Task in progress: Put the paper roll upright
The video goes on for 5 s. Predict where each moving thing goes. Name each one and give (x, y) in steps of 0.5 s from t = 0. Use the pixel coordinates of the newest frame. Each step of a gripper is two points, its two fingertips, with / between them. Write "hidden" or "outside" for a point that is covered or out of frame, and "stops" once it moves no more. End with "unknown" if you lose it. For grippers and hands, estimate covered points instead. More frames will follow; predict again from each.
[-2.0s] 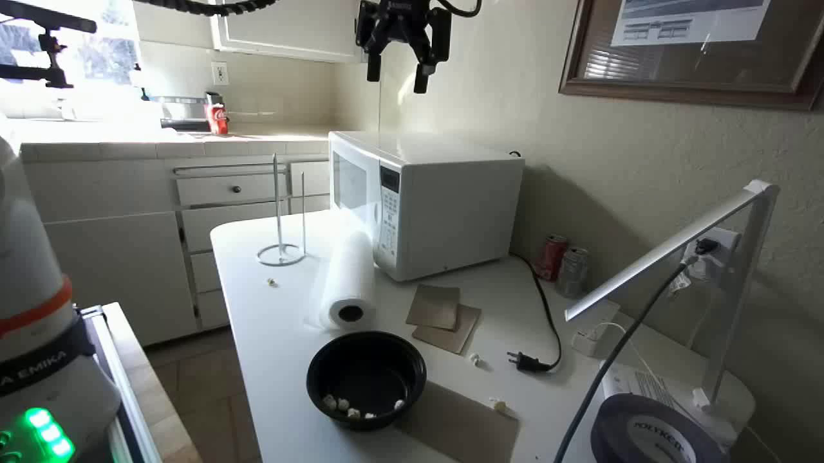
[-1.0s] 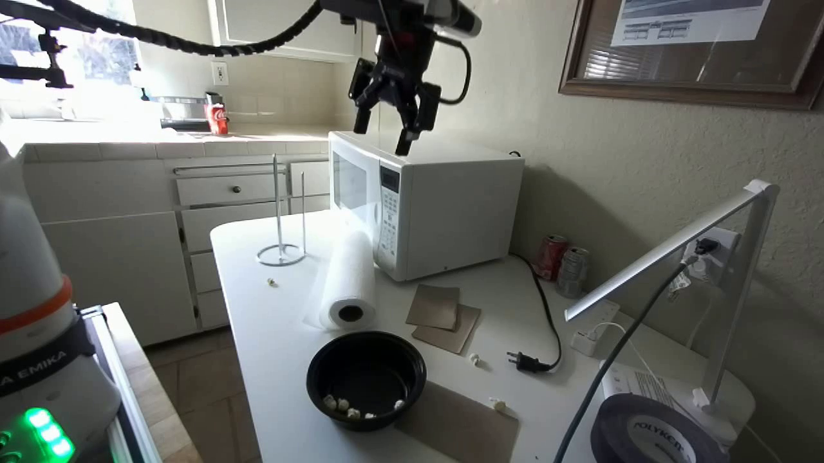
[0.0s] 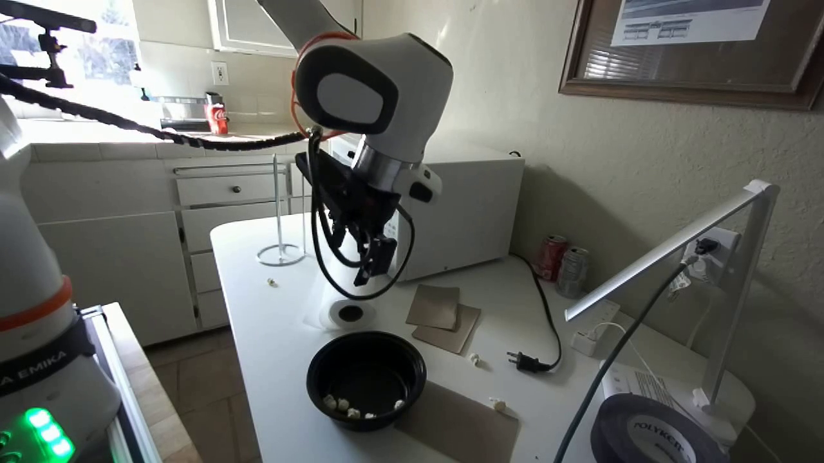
gripper: (361, 284)/(336, 250) (361, 289)/(341, 253) (362, 289)/(342, 253) (363, 303)/(348, 266) (364, 302)/(355, 265) (362, 306)/(360, 268) (354, 310)/(355, 271) (351, 309)/(354, 269) (355, 312)/(360, 272) (359, 308)/(362, 279) (364, 298)/(366, 282)

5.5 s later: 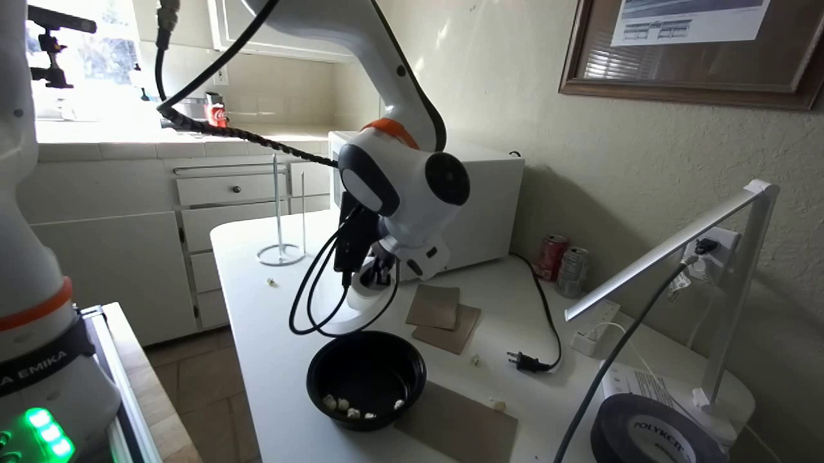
white paper towel roll: (363, 261) (360, 250) (354, 246) (351, 249) (348, 251) (342, 254) (337, 255) (333, 257) (331, 257) (325, 256) (322, 256)
gripper: (370, 272)/(371, 261) (366, 250)/(366, 241) (366, 234)/(365, 227) (366, 224)/(365, 219) (371, 217)/(369, 212) (358, 205)/(355, 203) (350, 202)/(346, 201) (343, 203)/(337, 201) (350, 194)/(333, 190) (356, 160)/(336, 157) (357, 127)/(337, 127)

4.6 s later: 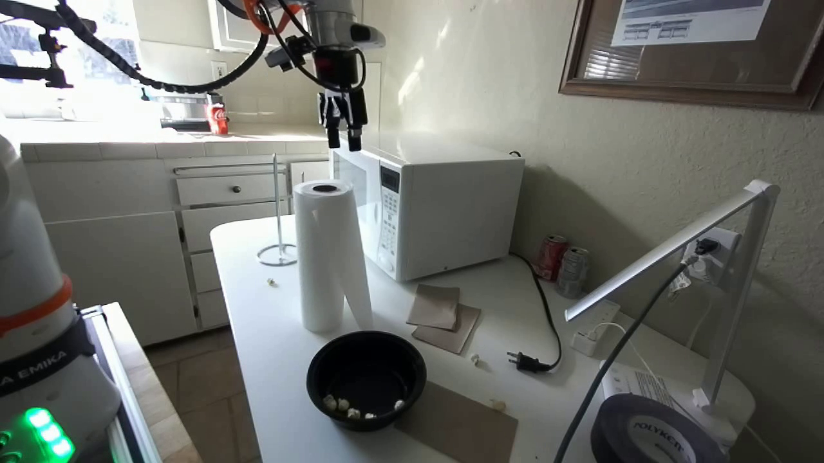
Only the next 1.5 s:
gripper: (357, 152)/(337, 149) (357, 123)/(336, 123) (353, 109)/(332, 110) (351, 106)/(330, 107)

